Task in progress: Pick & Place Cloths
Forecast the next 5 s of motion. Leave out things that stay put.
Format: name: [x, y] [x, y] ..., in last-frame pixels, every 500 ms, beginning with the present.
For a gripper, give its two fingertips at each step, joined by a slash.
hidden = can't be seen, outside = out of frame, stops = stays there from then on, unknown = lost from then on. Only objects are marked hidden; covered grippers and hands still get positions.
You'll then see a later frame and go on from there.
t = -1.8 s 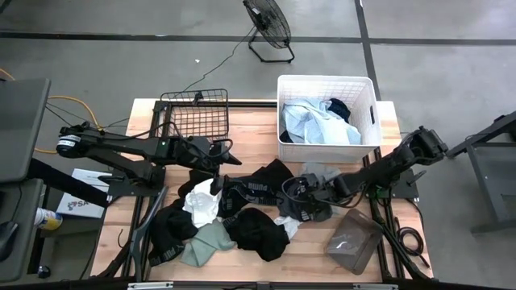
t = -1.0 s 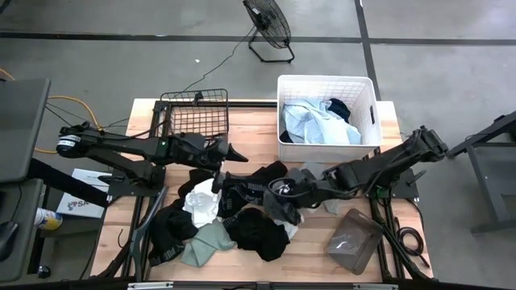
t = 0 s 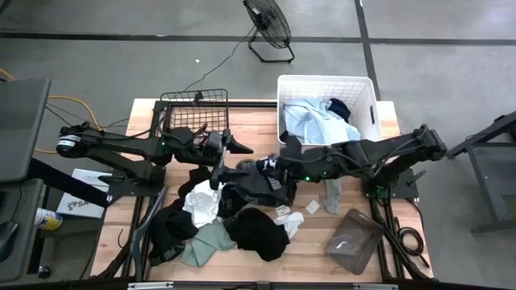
dark gray underwear: [260, 180] [256, 174] [250, 165] [246, 160] [248, 154] [248, 154] [249, 155] [230, 142] [206, 124] [195, 118] [190, 117]
robot's left gripper: [254, 153]/[250, 173] [254, 153]/[249, 174] [254, 153]/[249, 174] [255, 149]/[251, 170] [261, 147]/[257, 167] [260, 153]/[259, 155] [260, 154]/[260, 154] [241, 139]/[241, 139] [207, 112]/[207, 112] [200, 104]/[201, 105] [195, 104]/[196, 104]
robot's right gripper: [260, 171]/[260, 171] [257, 162]/[257, 162] [250, 153]/[250, 153] [244, 147]/[244, 147] [243, 138]/[243, 138] [243, 139]/[243, 139] [245, 146]/[246, 139] [272, 143]/[276, 126] [279, 143]/[283, 126] stops

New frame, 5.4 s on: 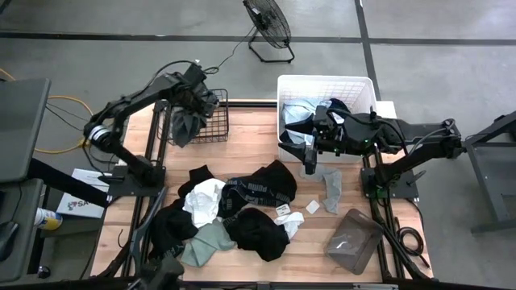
robot's left gripper: [200, 112]/[200, 112] [199, 123]/[200, 124] [201, 129]/[201, 129] [197, 121]/[206, 124] [189, 113]/[200, 117] [185, 125]/[196, 130] [186, 132]/[197, 136] [189, 132]/[195, 135] [192, 133]/[193, 133] [193, 106]/[193, 106] [193, 100]/[193, 100]
robot's right gripper: [279, 143]/[285, 128] [280, 146]/[286, 130] [281, 148]/[286, 132] [281, 149]/[286, 133] [283, 152]/[288, 135] stops

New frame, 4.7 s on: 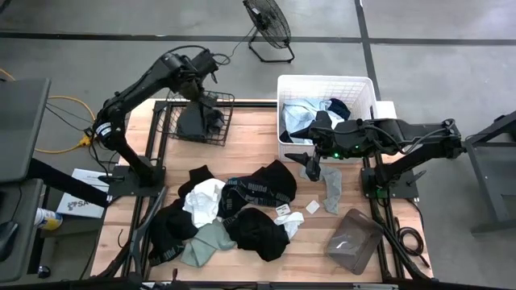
robot's left gripper: [194, 95]/[194, 95] [190, 112]/[190, 112] [191, 124]/[191, 124] [193, 113]/[199, 117] [192, 106]/[201, 111] [201, 111]/[209, 118] [208, 115]/[215, 123] stops
robot's right gripper: [285, 154]/[290, 137] [285, 154]/[290, 136] [285, 153]/[290, 136] [285, 153]/[291, 137] [294, 158]/[304, 147] [309, 183]/[323, 180] [327, 187]/[341, 186] [325, 191]/[339, 192] [327, 192]/[336, 193] [331, 194]/[331, 194] [327, 195]/[327, 195]

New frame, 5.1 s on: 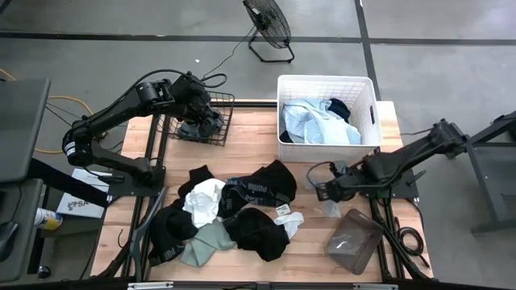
light gray sock: [331, 189] [351, 209] [371, 230] [380, 234] [368, 229] [357, 237] [352, 241] stops
robot's left gripper: [207, 116]/[215, 124] [208, 116]/[215, 124] [208, 116]/[215, 124] [208, 116]/[215, 124] [208, 116]/[215, 124] [208, 117]/[216, 124] [208, 117]/[216, 125] [208, 117]/[216, 125] [208, 117]/[216, 125] [209, 120]/[216, 128] [216, 135]/[223, 144]
robot's right gripper: [328, 194]/[328, 194] [333, 206]/[333, 206] [366, 239]/[366, 239] [377, 236]/[377, 236] [376, 241]/[376, 241] [363, 242]/[364, 242] [355, 237]/[355, 237] [352, 240]/[352, 240] [349, 245]/[357, 239] [348, 238]/[359, 229] [335, 226]/[345, 217]

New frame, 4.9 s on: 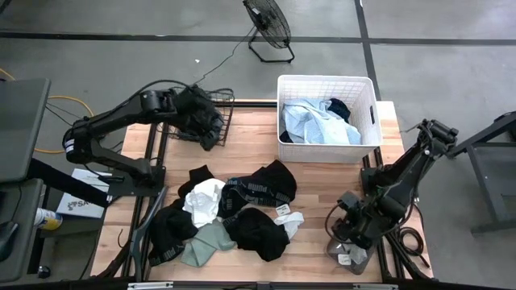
black underwear with lettered waistband: [258, 188] [258, 188] [258, 188] [258, 188] [258, 188] [259, 188] [256, 179] [249, 157] [243, 135] [234, 115] [221, 96]
robot's left gripper: [214, 130]/[220, 139] [225, 157]/[233, 164] [232, 171]/[242, 178] [232, 177]/[247, 188] [233, 183]/[244, 191] [238, 189]/[239, 190] [247, 179]/[247, 179] [250, 151]/[250, 152] [241, 127]/[241, 127] [227, 101]/[228, 101] [214, 82]/[215, 82]
robot's right gripper: [336, 227]/[346, 218] [339, 209]/[348, 199] [340, 202]/[348, 192] [341, 201]/[349, 191] [341, 201]/[349, 191] [341, 201]/[349, 190] [340, 200]/[348, 190] [341, 199]/[349, 189] [342, 195]/[350, 184] stops

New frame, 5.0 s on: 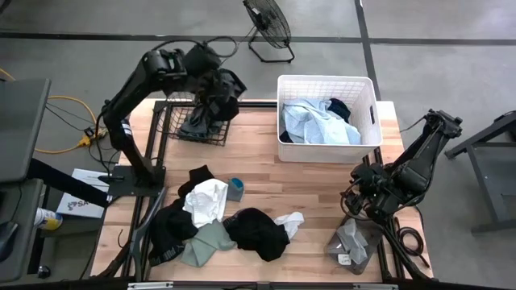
black underwear with lettered waistband: [221, 96] [211, 102] [202, 109] [197, 114] [199, 116] stops
robot's left gripper: [214, 82]/[215, 82] [199, 82]/[200, 82] [177, 99]/[177, 99] [167, 107]/[167, 108] [184, 103]/[185, 104] [196, 110]/[196, 110] [196, 120]/[196, 120] [197, 127]/[197, 127] [191, 121]/[202, 125] [188, 110]/[202, 115] [194, 119]/[207, 127]

